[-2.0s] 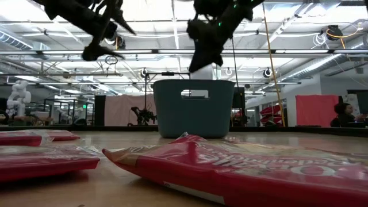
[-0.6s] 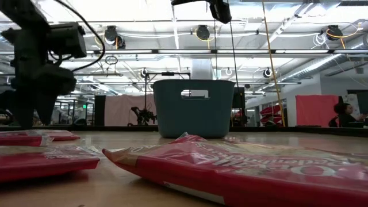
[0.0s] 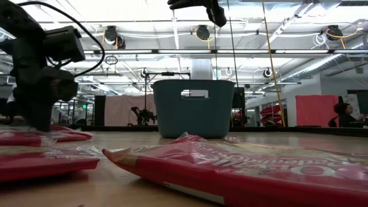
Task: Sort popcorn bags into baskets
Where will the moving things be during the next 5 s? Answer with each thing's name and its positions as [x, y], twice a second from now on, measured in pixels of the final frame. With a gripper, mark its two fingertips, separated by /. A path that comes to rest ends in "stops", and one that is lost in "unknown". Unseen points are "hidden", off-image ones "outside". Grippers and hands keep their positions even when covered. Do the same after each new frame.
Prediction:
red popcorn bag: [52, 135] [87, 95] [135, 25] hidden hidden hidden hidden hidden hidden hidden hidden
robot's left gripper: [40, 137]/[41, 136] [89, 97]/[89, 97] outside outside outside outside outside outside outside outside [125, 21]/[129, 9]
robot's right gripper: [170, 3]/[171, 6] [172, 6]/[173, 8] outside/[182, 4] outside outside outside outside outside outside outside outside

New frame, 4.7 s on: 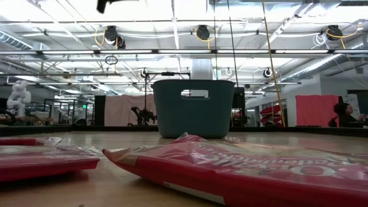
red popcorn bag: hidden hidden [184, 22] [184, 53] [186, 75] [189, 85] [193, 98] [194, 104] [194, 105] [194, 110] hidden
robot's left gripper: outside [120, 26]/[122, 14] [115, 30]/[117, 20] [116, 34]/[118, 24] stops
robot's right gripper: outside outside [188, 24]/[189, 24] [188, 59]/[188, 59] [193, 80]/[193, 79] [194, 85]/[194, 84] [201, 95]/[201, 93] [195, 99]/[195, 97] [190, 97]/[190, 96] [191, 99]/[191, 99] [189, 95]/[192, 97]

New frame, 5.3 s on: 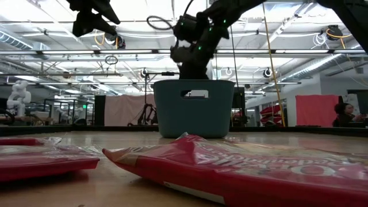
red popcorn bag: [9, 144] [9, 144] [9, 144] [9, 144] [9, 144] [8, 143] [15, 136] [32, 124] [58, 101] [97, 62] [135, 23]
red popcorn bag: [32, 163] [32, 163] [32, 163] [32, 163] [32, 163] [32, 163] [33, 163] [38, 164] stops
robot's left gripper: [116, 34]/[120, 24] [116, 34]/[119, 25] [111, 47]/[115, 38] [69, 46]/[71, 27] outside outside outside outside outside outside outside
robot's right gripper: [179, 94]/[182, 96] [181, 109]/[181, 109] [185, 53]/[185, 53] [199, 31]/[199, 31] [220, 15]/[220, 15] [258, 21]/[258, 21] [276, 13]/[276, 13] [266, 4]/[266, 4] outside outside outside

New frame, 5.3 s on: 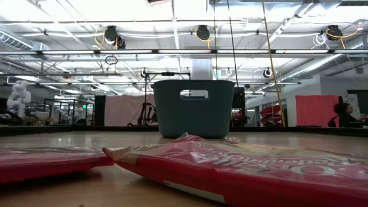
red popcorn bag: [158, 0] hidden hidden hidden hidden hidden [201, 15] [204, 11] [204, 0] hidden hidden
robot's right gripper: outside outside outside outside outside outside [212, 3]/[211, 3] outside outside outside outside

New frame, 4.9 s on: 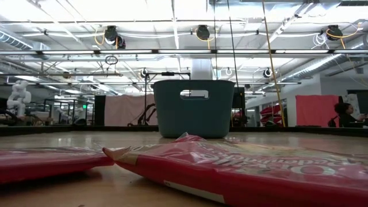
red popcorn bag: hidden hidden hidden [181, 0] [181, 0] [182, 0] [183, 0] [185, 2] [190, 12] [191, 51] [188, 79]
robot's left gripper: outside outside outside outside outside outside outside outside [195, 2]/[195, 0] [194, 47]/[194, 46] [196, 80]/[196, 81]
robot's right gripper: outside outside outside outside outside outside outside outside [216, 1]/[217, 7] [256, 27]/[258, 32] [272, 32]/[275, 37]

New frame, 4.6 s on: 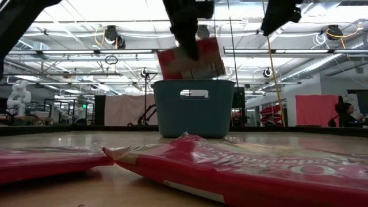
red popcorn bag: [191, 60] [187, 83] [191, 90] [192, 94] hidden hidden hidden hidden hidden hidden hidden
robot's left gripper: [195, 57]/[195, 56] [193, 81]/[193, 81] [197, 86]/[197, 86] [202, 87]/[202, 88] [193, 85]/[195, 81] [178, 92]/[181, 90] [170, 116]/[170, 115] [173, 85]/[173, 85] [163, 29]/[163, 29] [85, 12]/outside outside
robot's right gripper: [263, 30]/[265, 35] [273, 30]/[275, 35] [271, 27]/[273, 32] [270, 26]/[273, 32] [270, 26]/[273, 32] [270, 27]/[272, 32] [268, 26]/[270, 31] [266, 24]/[268, 30] [262, 21]/[265, 27] [269, 25]/[270, 32] [295, 32]/[294, 44]

